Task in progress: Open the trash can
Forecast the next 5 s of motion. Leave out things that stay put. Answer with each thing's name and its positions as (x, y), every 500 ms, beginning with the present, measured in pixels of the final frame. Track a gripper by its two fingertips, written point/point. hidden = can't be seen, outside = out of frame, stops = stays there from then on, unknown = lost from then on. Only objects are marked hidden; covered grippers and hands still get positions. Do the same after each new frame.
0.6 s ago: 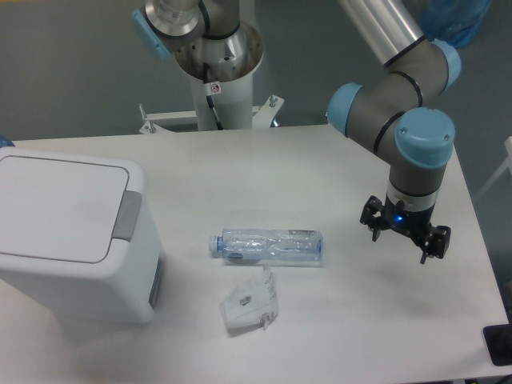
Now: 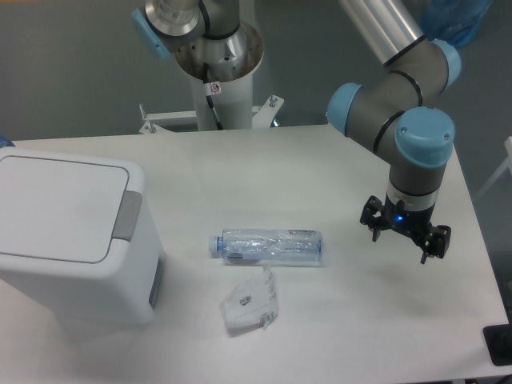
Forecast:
white trash can lid: (58, 208) (58, 208) (58, 208) (58, 208) (58, 208) (58, 208) (58, 208) (58, 208) (52, 202) (6, 155) (5, 181)
gripper: (423, 257)/(379, 237) (420, 260)/(374, 242) (386, 273)/(334, 265) (340, 271)/(283, 264) (272, 253)/(209, 240) (214, 234)/(153, 217) (202, 237)/(142, 219) (195, 238)/(137, 220) (194, 239)/(137, 221) (194, 239)/(137, 221) (194, 236)/(135, 217)

